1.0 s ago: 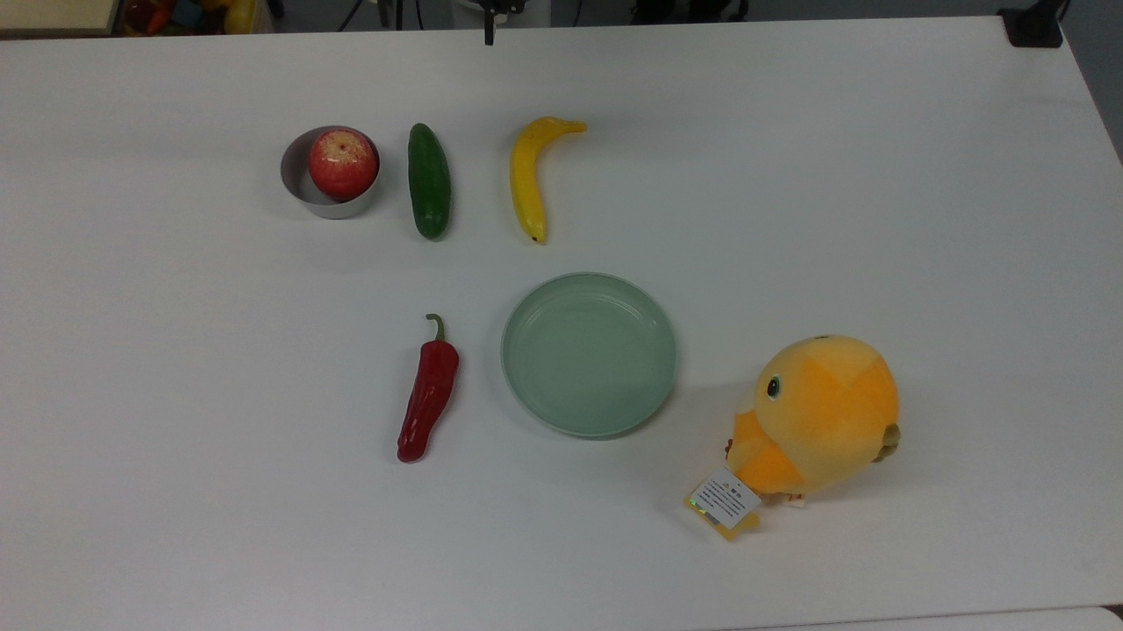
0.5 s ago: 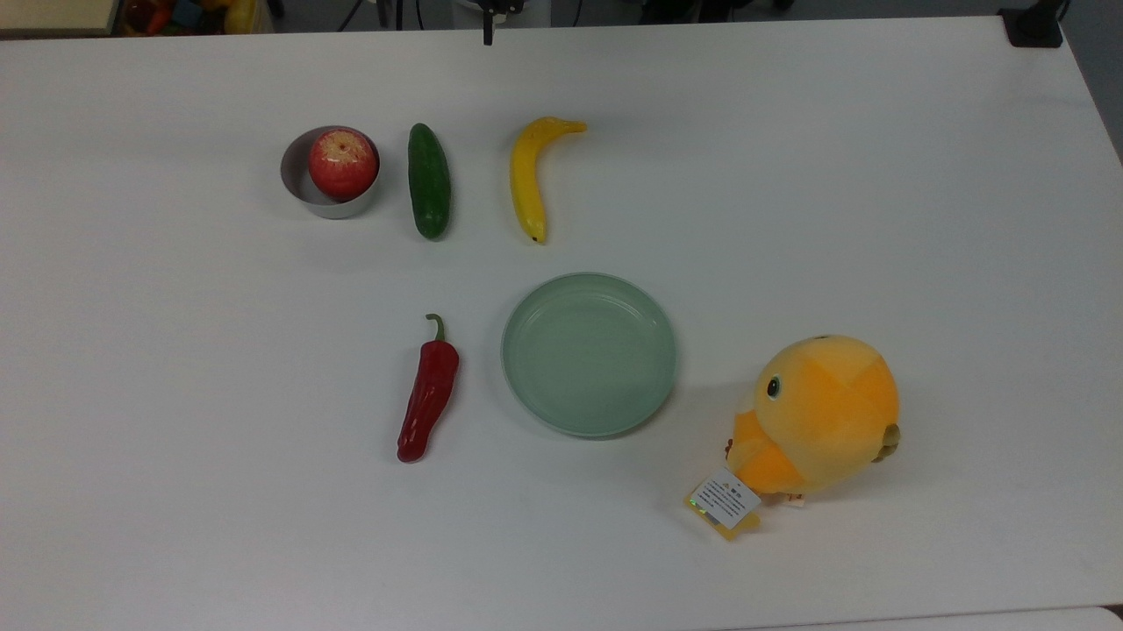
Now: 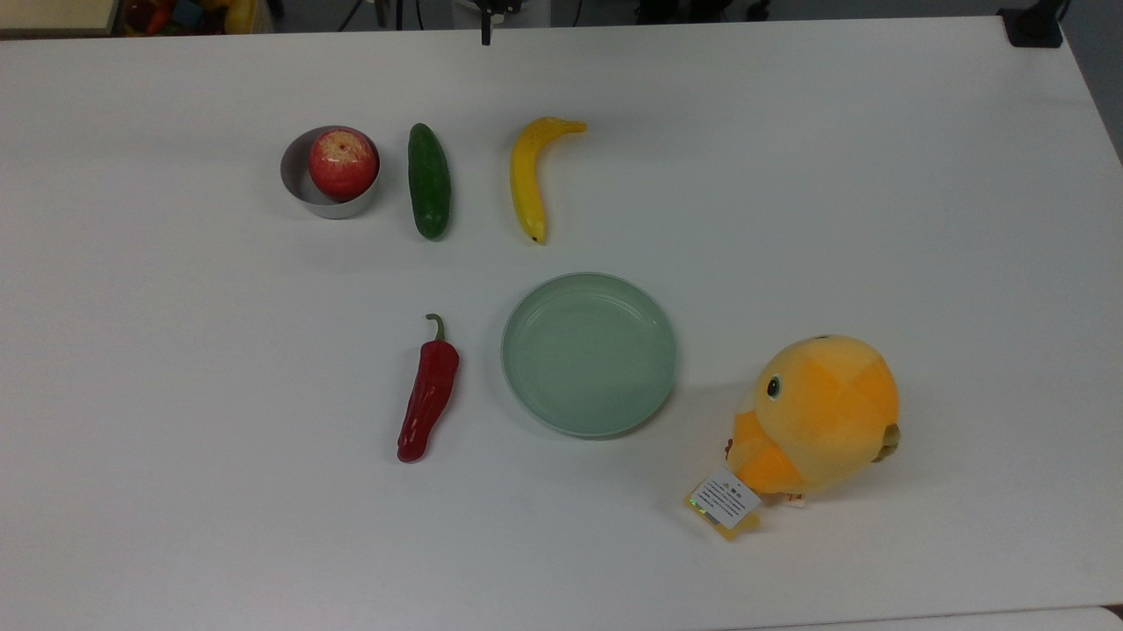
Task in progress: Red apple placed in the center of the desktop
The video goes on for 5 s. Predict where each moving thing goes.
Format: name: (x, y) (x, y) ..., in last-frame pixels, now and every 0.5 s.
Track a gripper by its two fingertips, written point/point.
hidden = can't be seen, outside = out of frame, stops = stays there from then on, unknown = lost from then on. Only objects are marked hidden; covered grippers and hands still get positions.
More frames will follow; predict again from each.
red apple: (342, 165) (342, 165) (342, 165) (342, 165) (342, 165) (342, 165) (342, 165) (342, 165) (340, 166) (340, 165) (322, 129)
gripper: (388, 22)/(481, 38) (361, 20)/(455, 36) (275, 3)/(371, 16) (235, 22)/(325, 30) (255, 69)/(339, 76) (260, 73)/(342, 79) (276, 118)/(355, 121) (295, 141)/(369, 143) (302, 158)/(368, 160) (308, 159)/(363, 161) (291, 126)/(350, 128)

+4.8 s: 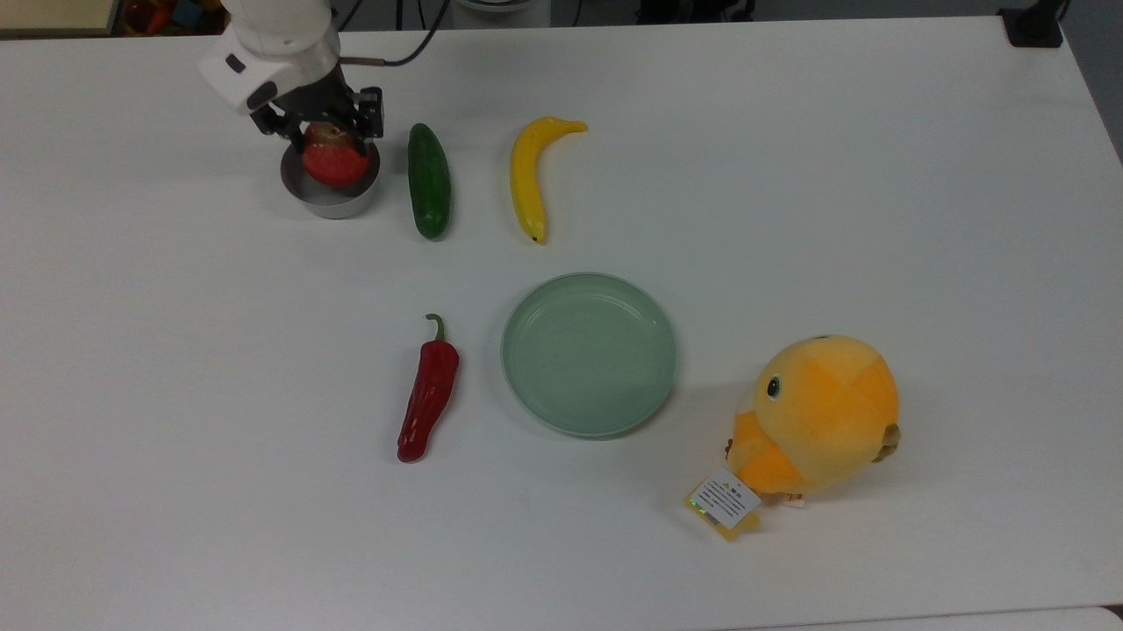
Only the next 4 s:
red apple: (335, 154) (308, 100) (305, 75) (379, 145) (433, 218) (451, 264) (455, 282) stops
gripper: (304, 149)/(360, 150) (273, 92)/(335, 96) (266, 66)/(333, 69) (339, 122)/(407, 125) (405, 219)/(469, 225) (419, 255)/(480, 260) (423, 276)/(484, 280) (418, 274)/(496, 280) (408, 209)/(494, 216)

